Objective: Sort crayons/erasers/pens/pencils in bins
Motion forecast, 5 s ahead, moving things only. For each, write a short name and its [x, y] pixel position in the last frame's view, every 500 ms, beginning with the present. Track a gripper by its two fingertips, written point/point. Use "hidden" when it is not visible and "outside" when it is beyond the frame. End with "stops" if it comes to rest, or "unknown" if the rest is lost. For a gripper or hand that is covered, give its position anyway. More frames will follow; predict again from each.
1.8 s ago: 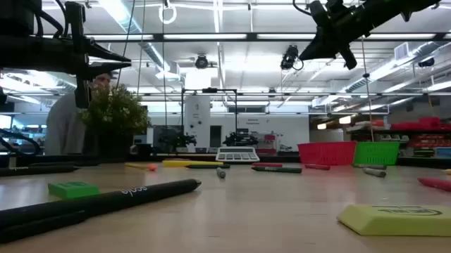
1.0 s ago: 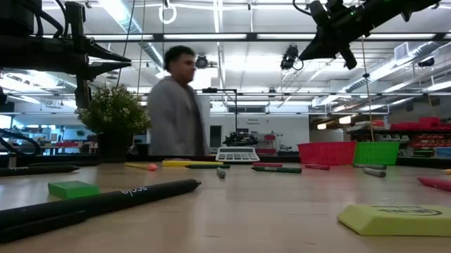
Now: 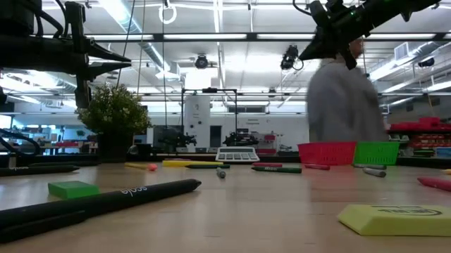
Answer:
yellow pencil with pink eraser cap: [141, 167] [141, 167] [141, 167] [141, 167] [141, 167] [141, 167] [141, 167] [141, 167] [141, 167] [141, 167] [142, 153]
robot's left gripper: [132, 66]/[132, 63] [132, 60]/[132, 57] [123, 44]/[122, 41] outside [140, 22]/[147, 12] [145, 77]/[136, 74] [157, 109]/[149, 112] [156, 137]/[145, 137] [158, 157]/[136, 157] [157, 176]/[143, 176] [162, 155]/[157, 155]
robot's right gripper: [300, 59]/[301, 59] [300, 59]/[301, 59] [298, 53]/[299, 53] [288, 23]/[288, 24] [269, 24]/[269, 24] [283, 35]/[284, 36] stops

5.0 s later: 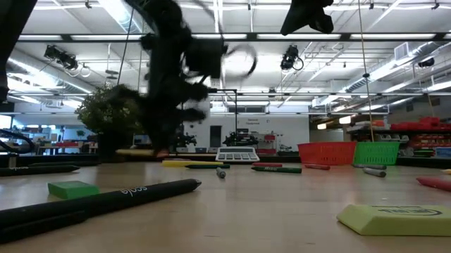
yellow pencil with pink eraser cap: [142, 153] [165, 83] [152, 26] hidden hidden hidden hidden hidden hidden hidden hidden
robot's left gripper: [162, 155]/[157, 155] [203, 75]/[202, 74] [200, 10]/[200, 8] outside outside outside outside outside outside outside outside
robot's right gripper: [283, 33]/[283, 34] [284, 34]/[284, 34] [297, 42]/[297, 43] [320, 43]/[320, 43] [324, 23]/[324, 23] outside outside outside stops

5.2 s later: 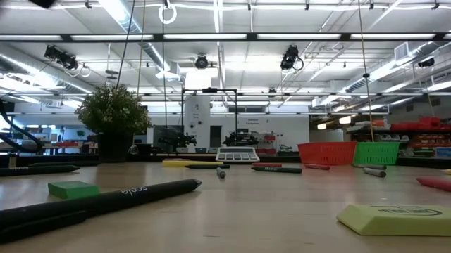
green eraser: [73, 190] [73, 190] [73, 190] [73, 190] [73, 190] [83, 184] hidden hidden hidden hidden hidden
robot's left gripper: [1, 14]/outside [119, 71]/[80, 55] [107, 105]/[58, 88] [115, 144]/[72, 139] [86, 176]/[51, 174] [99, 200]/[48, 203] [93, 202]/[80, 203] [65, 86]/[60, 83] outside outside outside
robot's right gripper: outside/[354, 0] outside outside outside outside outside outside outside outside outside/[349, 9] outside

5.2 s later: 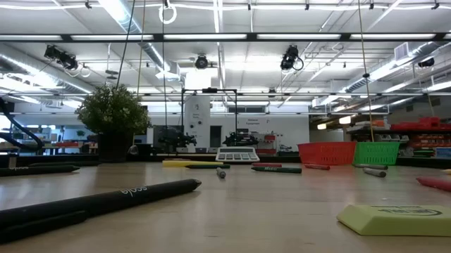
yellow eraser: [400, 220] [400, 220] [400, 220] [400, 220] [400, 220] [400, 220] [400, 220] [398, 219] [390, 224] [382, 238] [304, 223]
robot's left gripper: outside outside outside outside [371, 126]/[417, 97] [363, 155]/[405, 140] [377, 196]/[441, 190] outside outside [374, 216]/[376, 216] [229, 121]/[229, 121]

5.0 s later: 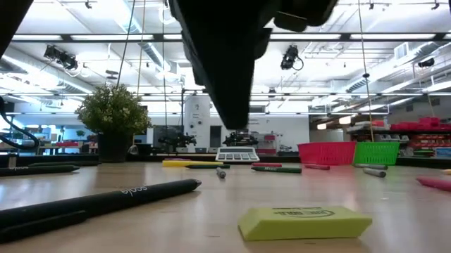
yellow eraser: [304, 223] [304, 223] [303, 221] [302, 219] [304, 219] [312, 220] [312, 220] [313, 216] [305, 212] [283, 206] [267, 182]
robot's left gripper: [229, 121]/[229, 121] [294, 77]/[304, 54] [265, 202]/[288, 211] [258, 228]/[271, 248] [272, 215]/[277, 219] [286, 160]/[286, 160] [251, 196]/[254, 197] [269, 195]/[277, 200] [289, 202]/[306, 226] [289, 205]/[296, 223] [278, 197]/[280, 202]

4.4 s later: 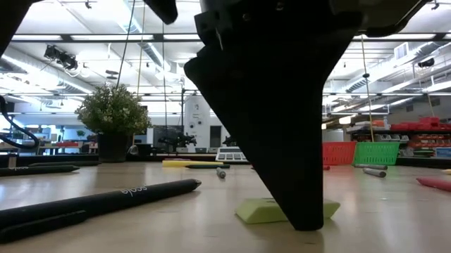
yellow eraser: [286, 210] [270, 187] [247, 162] [192, 126] [143, 182] [143, 182] [144, 181] [147, 182] [146, 178] [128, 160] [78, 44]
black pen with white logo: [88, 207] [88, 207] [88, 207] [88, 207] [86, 201] [86, 200] [87, 200] [89, 201] [93, 201] [99, 202] [97, 200]
robot's left gripper: [292, 203]/[299, 225] [282, 204]/[284, 210] [247, 164]/[247, 167] [199, 121]/[195, 120] [134, 75]/[131, 74] [123, 158]/[107, 161] [165, 157]/[121, 157] [162, 179]/[128, 183] [158, 193]/[137, 196] [134, 163]/[127, 162] [78, 50]/[69, 44]

